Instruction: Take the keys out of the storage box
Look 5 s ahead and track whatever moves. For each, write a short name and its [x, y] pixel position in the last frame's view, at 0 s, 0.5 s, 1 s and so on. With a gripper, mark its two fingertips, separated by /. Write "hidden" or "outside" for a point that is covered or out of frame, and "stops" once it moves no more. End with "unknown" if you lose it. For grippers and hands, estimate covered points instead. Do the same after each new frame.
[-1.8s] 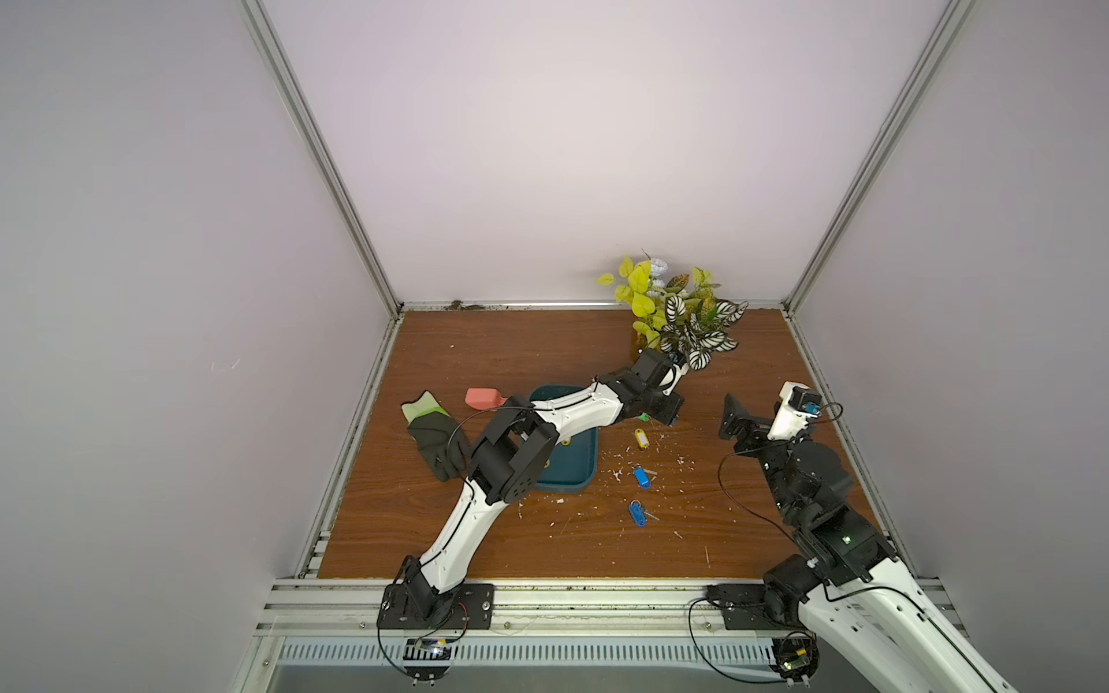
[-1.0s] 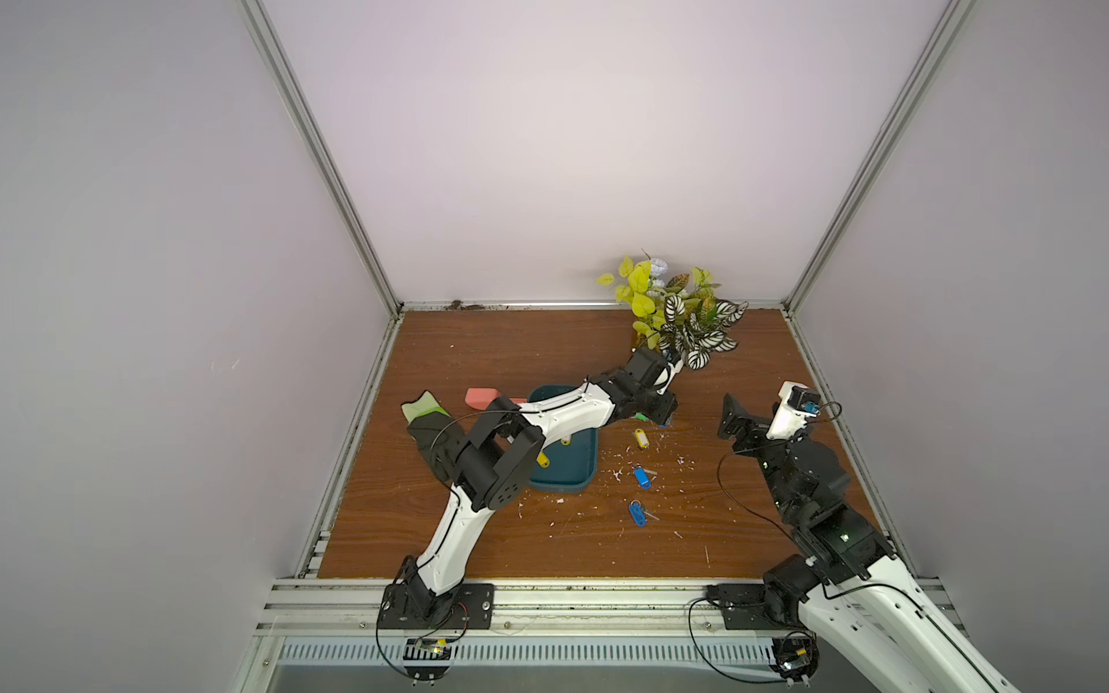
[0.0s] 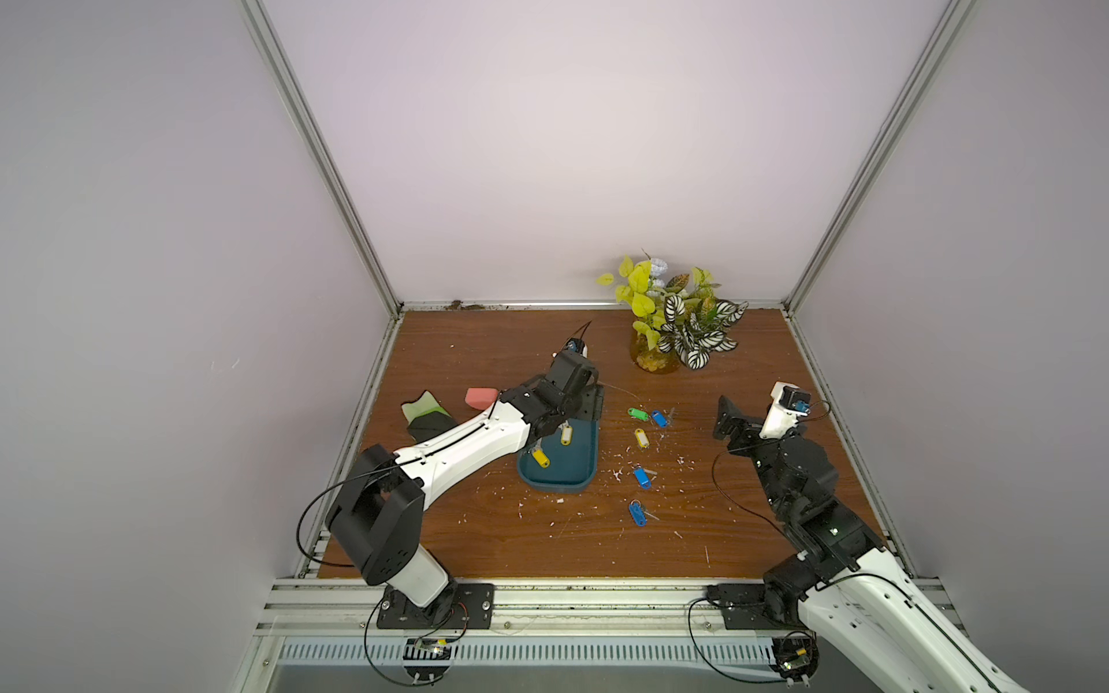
robot's left gripper: [567, 390]/[599, 394] [564, 399]/[585, 410] [560, 414]/[569, 421] [558, 413]/[563, 417] [558, 413]/[562, 415] [560, 408]/[560, 408] [558, 389]/[558, 389] [553, 399]/[563, 405] [549, 403]/[561, 409] stops

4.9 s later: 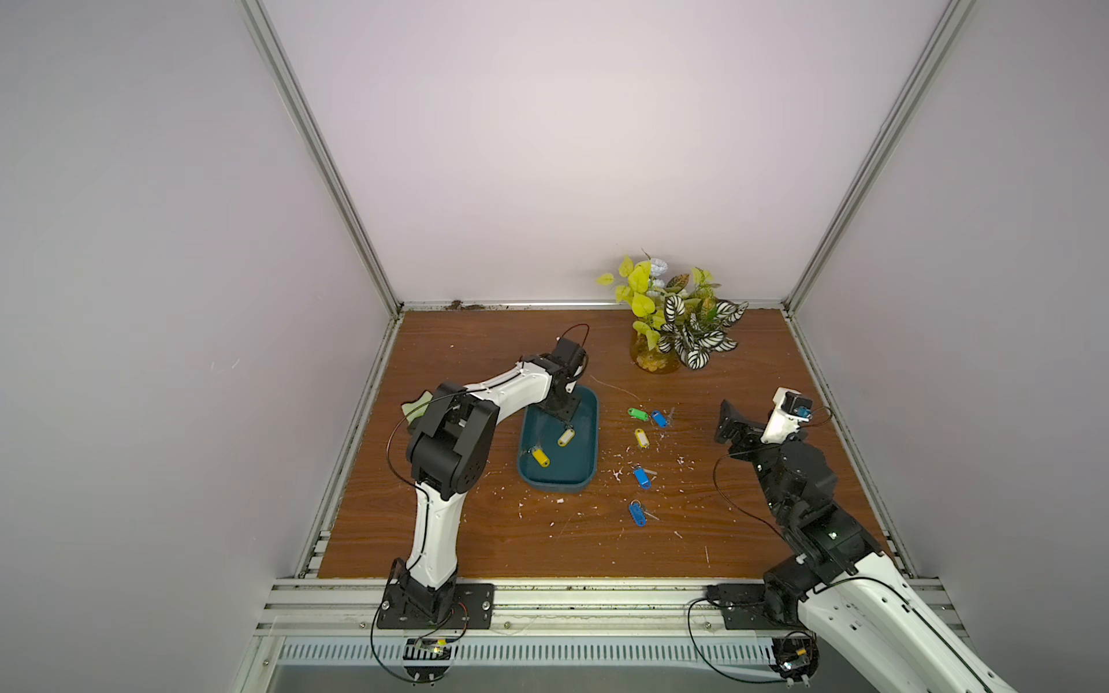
key with green tag: hidden hidden hidden hidden [641, 433] hidden hidden hidden [676, 444] stops
robot's left gripper: [556, 408]/[569, 413] [562, 407]/[568, 409] [565, 406]/[565, 406] [558, 400]/[558, 400] [629, 432]/[629, 432] [665, 456]/[665, 456] [677, 452]/[677, 452] [672, 449]/[675, 454] [667, 436]/[676, 449] [610, 393]/[630, 409] [516, 389]/[552, 393]
robot's right gripper: [723, 402]/[768, 411] [723, 402]/[767, 412] [723, 402]/[767, 412] [723, 403]/[769, 411] [736, 400]/[783, 411] [752, 397]/[799, 411] [751, 399]/[799, 413] [751, 400]/[799, 414] [747, 401]/[795, 413] [715, 392]/[754, 392] [635, 394]/[663, 383]

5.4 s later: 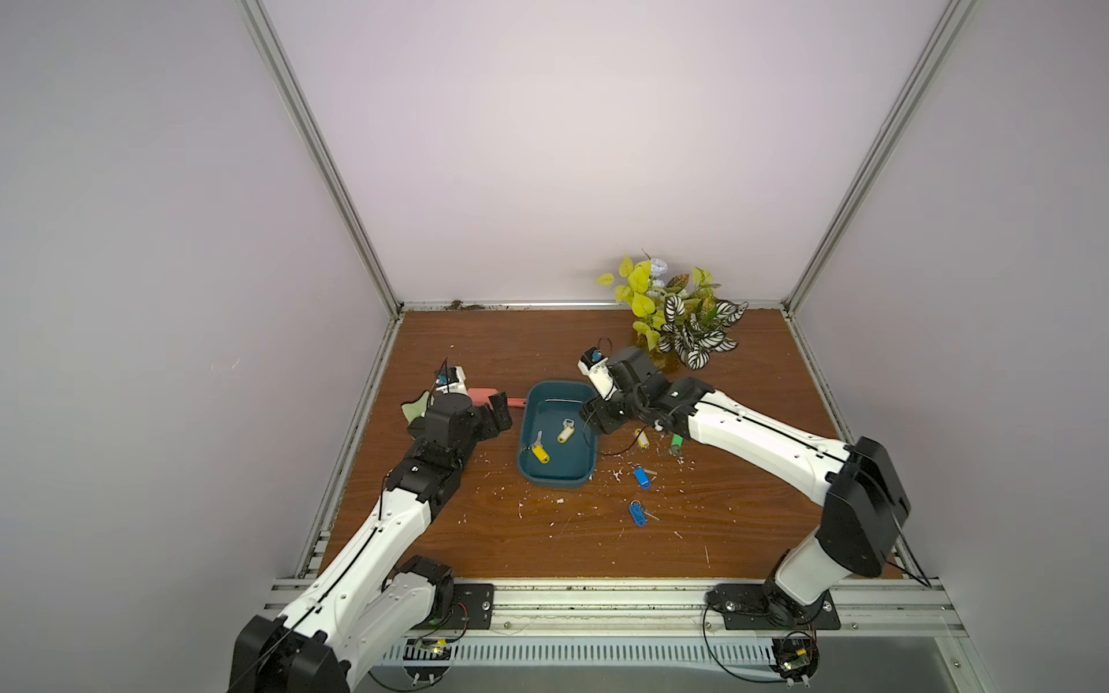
robot's right gripper: [581, 413]/[604, 397] [554, 421]/[572, 405] [559, 423]/[570, 414] [563, 425]/[573, 418] [568, 421]/[569, 420] [570, 417]/[571, 417] [570, 411]/[570, 411] [568, 401]/[568, 401] [572, 399]/[572, 399] [641, 428]/[641, 428] [688, 472]/[688, 472]

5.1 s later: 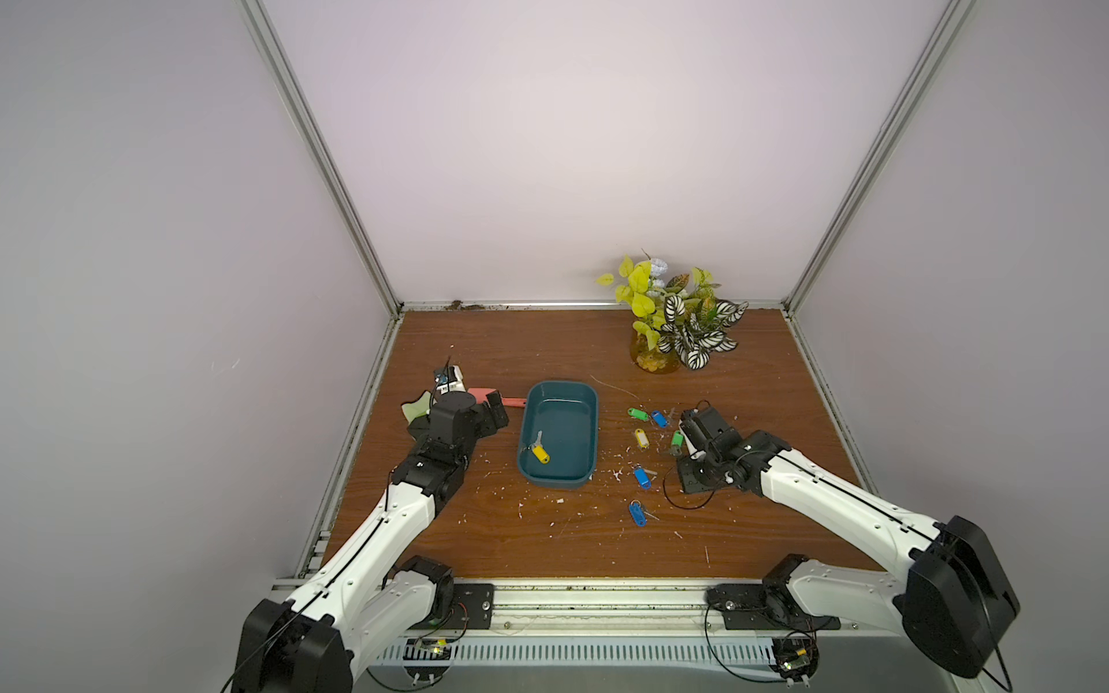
robot's left gripper: [457, 406]/[497, 393] [459, 403]/[499, 391] [466, 398]/[506, 388] [490, 407]/[523, 405] [534, 422]/[555, 426] [535, 446]/[558, 449] [537, 449]/[559, 452] [548, 433]/[570, 436] [539, 419]/[561, 422] [537, 428]/[554, 430] [543, 427]/[553, 429]
robot's right gripper: [689, 473]/[690, 473] [681, 464]/[681, 464] [675, 464]/[675, 464] [674, 446]/[691, 444] [676, 411]/[715, 406] [685, 407]/[728, 404] stops

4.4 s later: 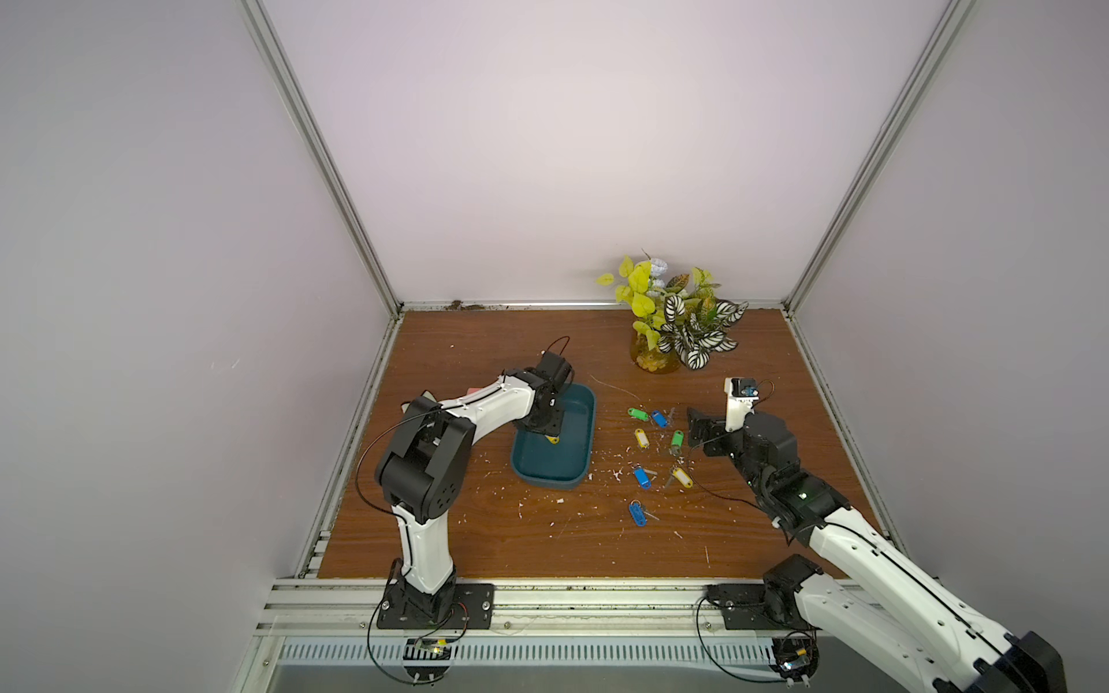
key with bright yellow tag: [551, 435] [552, 434] [553, 433] [561, 422] [572, 405] [636, 430] [674, 478] [683, 507] [685, 520] stops
robot's left gripper: [536, 426]/[554, 428] [541, 427]/[555, 429] [547, 428]/[549, 428] [547, 414]/[547, 414] [561, 399]/[561, 399] [629, 422]/[629, 422] [669, 468]/[669, 468] [680, 503]/[680, 503] [684, 508]/[684, 508] [676, 492]/[683, 509] [631, 407]/[655, 435]
robot's right gripper: [690, 409]/[733, 407] [690, 408]/[733, 407] [690, 408]/[734, 407] [698, 408]/[742, 408] [706, 404]/[751, 406] [717, 406]/[763, 410] [728, 405]/[776, 412] [738, 402]/[787, 412] [736, 402]/[785, 411] [742, 399]/[794, 409] [751, 391]/[805, 402]

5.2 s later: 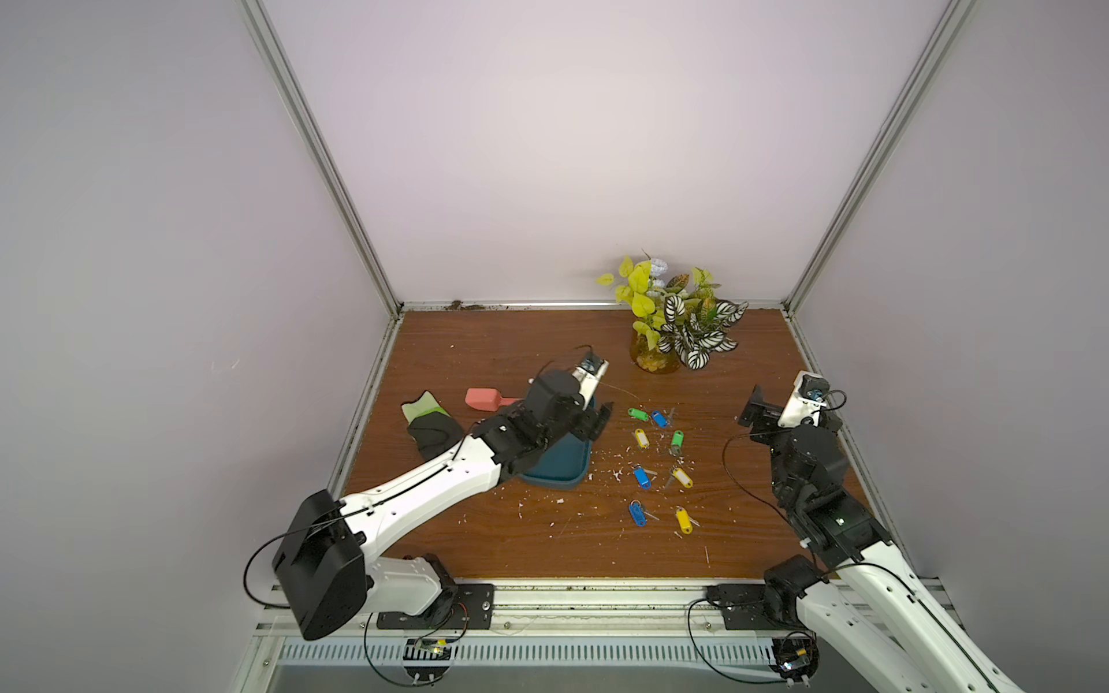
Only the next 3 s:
robot's left gripper: [577, 382]/[610, 402] [447, 376]/[491, 367] [424, 394]/[468, 380] [420, 408]/[464, 397] [436, 408]/[479, 404] [429, 410]/[472, 404] [426, 404]/[468, 396]
robot's right gripper: [756, 385]/[811, 398] [777, 395]/[827, 415] [756, 419]/[801, 434] [738, 399]/[782, 407] stops

